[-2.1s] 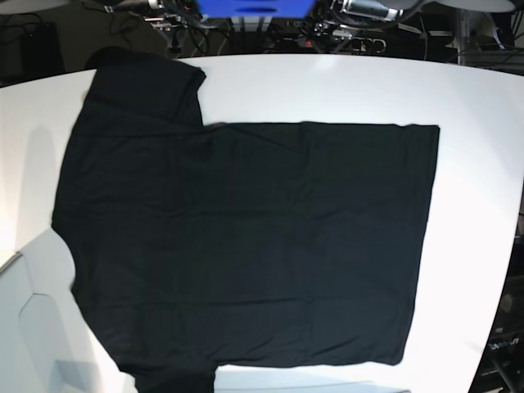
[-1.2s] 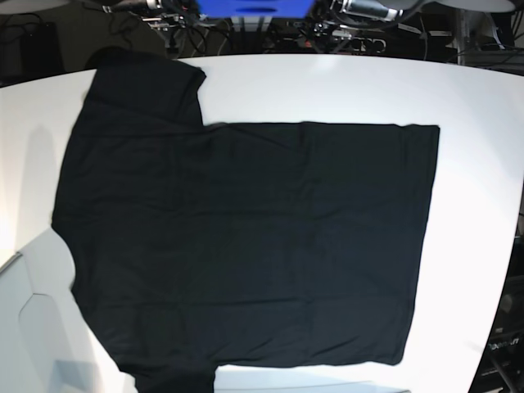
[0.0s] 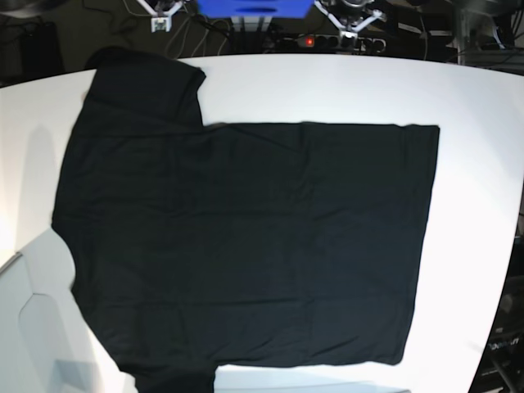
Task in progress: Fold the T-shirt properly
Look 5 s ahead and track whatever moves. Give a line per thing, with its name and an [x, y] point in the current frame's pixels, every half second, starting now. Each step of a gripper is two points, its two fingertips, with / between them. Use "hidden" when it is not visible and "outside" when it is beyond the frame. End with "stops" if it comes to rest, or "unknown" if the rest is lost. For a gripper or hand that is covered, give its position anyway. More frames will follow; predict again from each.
robot's left gripper: [342, 24]/[342, 24] [343, 25]/[343, 25] [358, 43]/[358, 43] [370, 64]/[370, 64] [391, 95]/[362, 89] [455, 118]/[426, 122] [455, 127]/[430, 134] [438, 130]/[416, 135] [427, 132]/[426, 132] stops
robot's right gripper: [171, 15]/[170, 15] [158, 23]/[157, 23] [147, 35]/[146, 35] [144, 91]/[142, 92] [158, 124]/[144, 125] [117, 143]/[98, 143] [98, 138]/[80, 137] [98, 137]/[80, 136] [77, 133]/[56, 129] [81, 118]/[60, 113] [99, 119]/[77, 116]

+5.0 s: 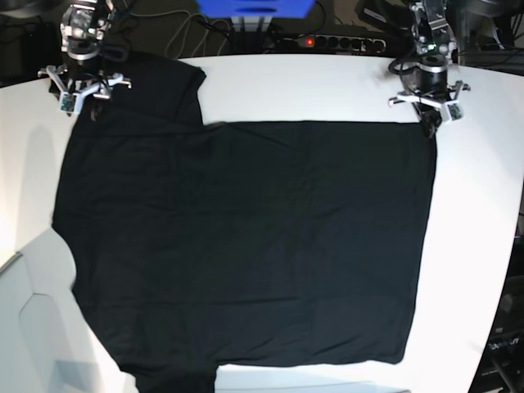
black T-shirt: [235, 230] [237, 227] [239, 224] [241, 230] [243, 238] [243, 255] [244, 267] [245, 273] stops
robot's left gripper: [427, 129]/[426, 129] [427, 129]/[426, 130] [437, 127]/[437, 127] [440, 127]/[439, 127] [457, 148]/[456, 148] [459, 175]/[458, 175] [459, 222]/[459, 222] [453, 224]/[452, 225] [455, 231]/[454, 231] [442, 246]/[442, 246] [450, 252]/[445, 255]
robot's right gripper: [98, 119]/[76, 116] [101, 116]/[79, 113] [93, 112]/[92, 112] [90, 122]/[88, 121] [83, 154]/[82, 154] [85, 202]/[84, 202] [105, 255]/[104, 254] [110, 273]/[109, 272] [109, 279]/[107, 279] stops

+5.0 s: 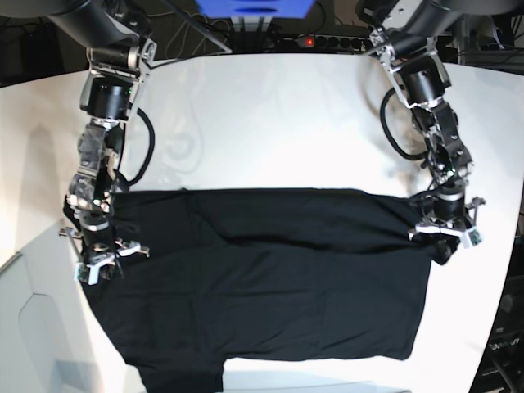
black T-shirt: [246, 277] [247, 277] [249, 277] [252, 274] [258, 269] [258, 267] [249, 246] [246, 207] [245, 187] [245, 180] [245, 180]
robot's left gripper: [449, 251]/[442, 254] [467, 222]/[444, 236] [450, 205]/[427, 218] [442, 196]/[440, 197] [444, 182]/[443, 183] [445, 182]/[444, 183] [445, 166]/[444, 167] [444, 132]/[442, 132] [455, 108]/[453, 109] [450, 98]/[449, 99] [457, 95]/[443, 103]
robot's right gripper: [111, 278]/[110, 277] [102, 278]/[101, 277] [96, 262]/[82, 259] [63, 225]/[47, 219] [71, 224]/[52, 216] [72, 211]/[64, 208] [67, 176]/[65, 176] [61, 125]/[58, 124] [52, 113]/[50, 113] [51, 108]/[49, 108] [52, 123]/[34, 119]

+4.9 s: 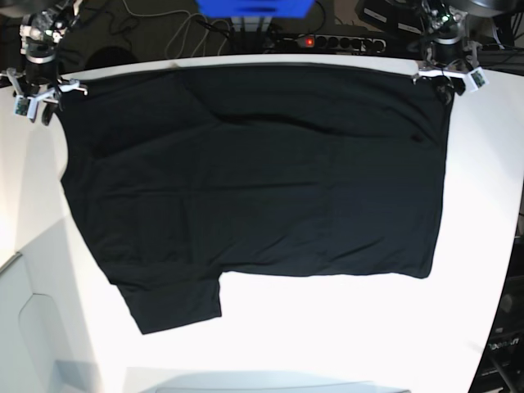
robot's left gripper: [457, 95]/[443, 103] [460, 93]/[446, 101] [475, 89]/[453, 102] [475, 88]/[452, 102] [475, 88]/[453, 101] [476, 88]/[453, 102] [476, 88]/[453, 102] [487, 83]/[465, 97] [491, 92]/[468, 107] stops
robot's right gripper: [49, 123]/[37, 121] [85, 121]/[62, 119] [101, 105]/[79, 104] [97, 110]/[92, 109] [87, 121]/[85, 121] [103, 164]/[101, 165] [126, 211]/[124, 211] [133, 223]/[113, 225] [184, 139]/[160, 149] [187, 126]/[164, 135] [173, 142]/[172, 142]

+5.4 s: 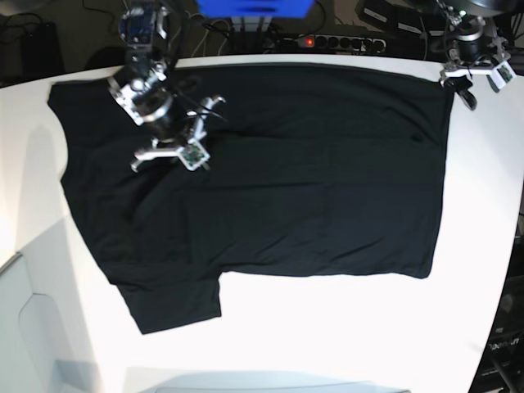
black T-shirt: [245, 180] [245, 180] [245, 180] [245, 180] [245, 180] [247, 185] [249, 192] [250, 194] [250, 194] [249, 188] [248, 177]
robot's left gripper: [493, 93]/[471, 108] [492, 92]/[469, 106] [492, 94]/[470, 108] [494, 103]/[472, 118] [504, 135]/[482, 152] [511, 166]/[490, 183] [507, 180]/[484, 196] [499, 178]/[477, 194] [474, 156]/[449, 172] [435, 119]/[412, 132] [439, 104]/[415, 116]
robot's right gripper: [209, 168]/[208, 169] [238, 193]/[237, 194] [179, 181]/[174, 184] [200, 187]/[196, 190] [148, 255]/[143, 257] [173, 181]/[169, 184] [187, 218]/[183, 221] [154, 232]/[149, 234] [111, 171]/[107, 173] [113, 146]/[108, 147] [117, 115]/[112, 117]

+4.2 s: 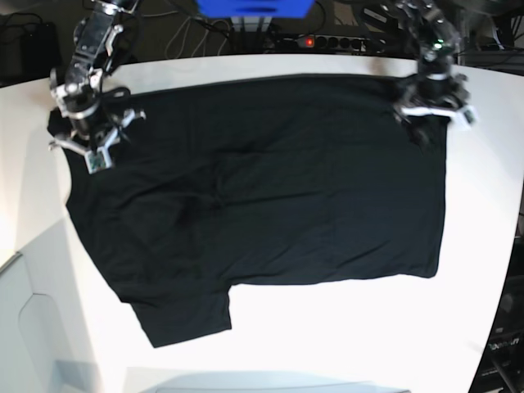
black T-shirt: [250, 194] [249, 184] [248, 175] stops
robot's left gripper: [438, 127]/[414, 141] [438, 114]/[415, 126] [440, 98]/[416, 110] [464, 117]/[438, 129] [490, 191]/[464, 206] [470, 248]/[449, 262] [446, 261]/[422, 269] [436, 256]/[425, 260] [432, 257]/[427, 259] stops
robot's right gripper: [115, 163]/[110, 165] [113, 135]/[108, 137] [123, 109]/[118, 110] [85, 156]/[80, 157] [114, 224]/[90, 226] [124, 253]/[100, 255] [127, 254]/[103, 255] [132, 272]/[108, 273] [133, 286]/[112, 286] [121, 278]/[101, 274] [119, 270]/[117, 270]

